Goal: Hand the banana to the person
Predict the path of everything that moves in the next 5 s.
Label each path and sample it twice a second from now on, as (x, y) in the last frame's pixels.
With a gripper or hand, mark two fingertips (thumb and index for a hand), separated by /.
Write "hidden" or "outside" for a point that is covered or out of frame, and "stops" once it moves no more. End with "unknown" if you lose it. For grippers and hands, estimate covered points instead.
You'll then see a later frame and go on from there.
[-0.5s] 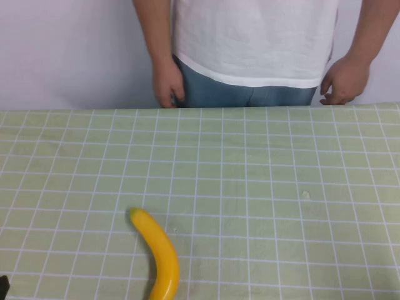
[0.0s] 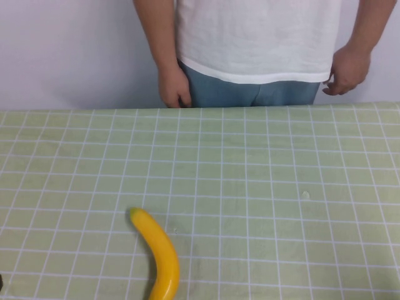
yellow banana: (162, 257) (162, 257) (162, 257) (162, 257) (162, 257) (162, 257) (162, 257) (151, 261) (148, 224) (181, 119) (198, 133)
hand on the left: (188, 104)/(180, 110) (186, 104)/(181, 109) (183, 103)/(182, 108) (185, 103)/(181, 108) (185, 104)/(180, 109) (185, 104)/(179, 109) (186, 104)/(180, 109) (189, 102)/(187, 108) (185, 109)/(196, 130) (161, 134)/(198, 189) (154, 141)/(196, 184)
hand on the right: (324, 83)/(323, 91) (320, 80)/(318, 87) (315, 76)/(313, 84) (315, 77)/(313, 84) (318, 77)/(314, 83) (319, 76)/(314, 83) (319, 76)/(314, 82) (320, 76)/(315, 82) (322, 75)/(317, 82) stops
robot's left gripper: outside outside outside outside (13, 175)/(13, 175) (115, 211)/(116, 211) (127, 223)/(154, 211) (140, 229)/(155, 224) (149, 182)/(164, 181) (200, 69)/(217, 75) (226, 96)/(240, 105)

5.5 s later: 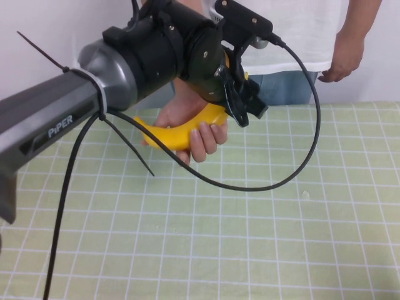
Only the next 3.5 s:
yellow banana: (197, 123) (198, 121) (200, 119) (198, 118) (196, 116) (194, 115) (192, 114) (190, 112)
hand on the left: (143, 144)/(184, 166) (146, 143)/(186, 160) (148, 143)/(188, 137) (146, 143)/(186, 135) (144, 142)/(185, 132) (143, 142)/(183, 129) (140, 141)/(181, 127) (138, 140)/(178, 127)
robot's left gripper: (224, 90)/(244, 104) (214, 43)/(227, 51) (161, 67)/(161, 67) (93, 234)/(93, 234) (77, 235)/(77, 235) (3, 127)/(3, 127) outside outside

